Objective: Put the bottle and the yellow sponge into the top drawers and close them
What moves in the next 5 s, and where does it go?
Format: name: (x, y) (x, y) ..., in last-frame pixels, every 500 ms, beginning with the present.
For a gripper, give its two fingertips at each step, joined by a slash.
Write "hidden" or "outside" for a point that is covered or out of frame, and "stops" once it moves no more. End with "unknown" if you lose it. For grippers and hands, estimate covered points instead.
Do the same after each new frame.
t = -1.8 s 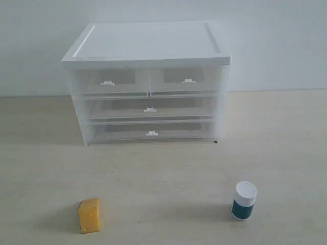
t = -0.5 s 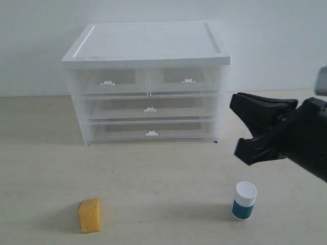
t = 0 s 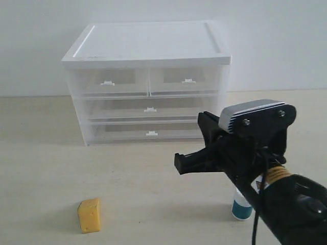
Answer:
small clear plastic drawer: (185, 78) (185, 78) (185, 78) (185, 78) (185, 78) (185, 78) (185, 78) (187, 82) (191, 89) (191, 94) (190, 95)
robot's right gripper: (202, 116)/(202, 116) (172, 103)/(191, 100) (172, 85)/(201, 84) (174, 89)/(202, 87) (171, 88)/(198, 85) (174, 82)/(199, 80) (183, 82)/(195, 81) (182, 93)/(195, 91) (191, 102)/(205, 101) (185, 114)/(199, 113) (182, 137)/(182, 137)

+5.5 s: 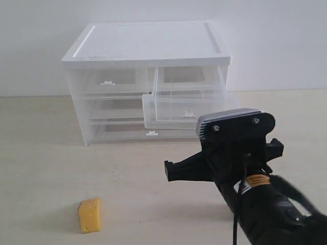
white bottle with teal label: hidden hidden hidden (244, 201) (244, 201) (236, 184) (204, 141) (184, 92) (181, 84) (178, 97) (178, 98)
robot's right gripper: (201, 130)/(202, 130) (191, 177)/(191, 177) (239, 180)/(266, 164) (233, 197)/(257, 181) (231, 203)/(255, 187) (235, 192)/(251, 182) (195, 138)/(214, 131) (176, 84)/(190, 91) (188, 60)/(198, 73) (185, 59)/(203, 79) (179, 73)/(180, 73)

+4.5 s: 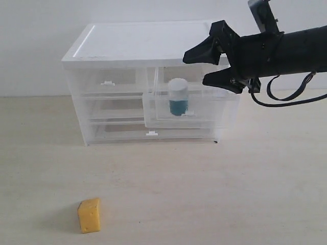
white bottle with teal label: (178, 97) (178, 98) (178, 99) (187, 100) (198, 104) (202, 107) (204, 104) hidden hidden hidden (200, 77)
small clear plastic drawer: (188, 96) (188, 96) (188, 96) (188, 96) (188, 96) (188, 96) (190, 95) (190, 88) (187, 81) (185, 78) (185, 78)
robot's right gripper: (185, 59)/(203, 79) (179, 73)/(180, 73) (154, 89)/(155, 89) (173, 86)/(174, 86) (191, 86)/(191, 86) (196, 99)/(196, 99) (207, 115)/(207, 115) (200, 95)/(200, 95) (197, 79)/(197, 79) (197, 81)/(197, 81) (258, 91)/(258, 91)

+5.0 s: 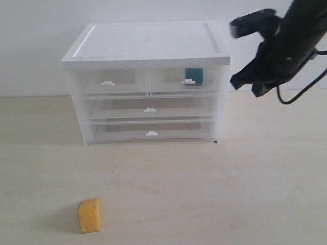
robot's left gripper: outside outside outside outside outside outside outside (62, 108)/(62, 107) (90, 105)/(90, 102) (98, 106)/(97, 91) (108, 93)/(107, 78)
robot's right gripper: (258, 91)/(258, 91) (317, 38)/(317, 38) outside outside outside stops

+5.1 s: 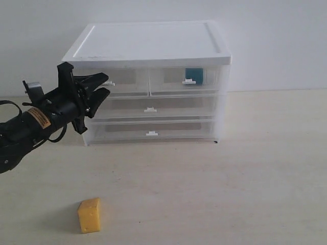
small clear plastic drawer: (111, 80) (110, 83) (109, 85) (107, 93) (105, 101) (104, 106) (103, 111) (103, 115) stops
robot's left gripper: (108, 90)/(106, 76) (110, 87)/(109, 85) (109, 94)/(109, 92) (105, 115)/(105, 113) (103, 131)/(103, 130) (98, 144)/(99, 142) (103, 159)/(107, 143) (117, 182)/(118, 181) (99, 195)/(100, 196) (58, 192)/(60, 193) (78, 215)/(98, 221)

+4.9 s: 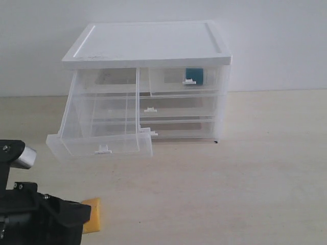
yellow sponge wedge: (89, 215) (89, 215) (92, 217) (94, 219) (105, 215) (119, 186) (93, 109) (81, 99) (101, 101) (105, 116) (105, 128)
robot's left gripper: (78, 210)/(89, 212) (43, 217)/(77, 216) (65, 220)/(97, 219) (79, 213)/(99, 213) (86, 225)/(105, 227) (104, 190)/(120, 195) (56, 95)/(76, 97) (61, 88)/(82, 89) (85, 90)/(105, 93) (99, 107)/(116, 111) (89, 95)/(120, 101)

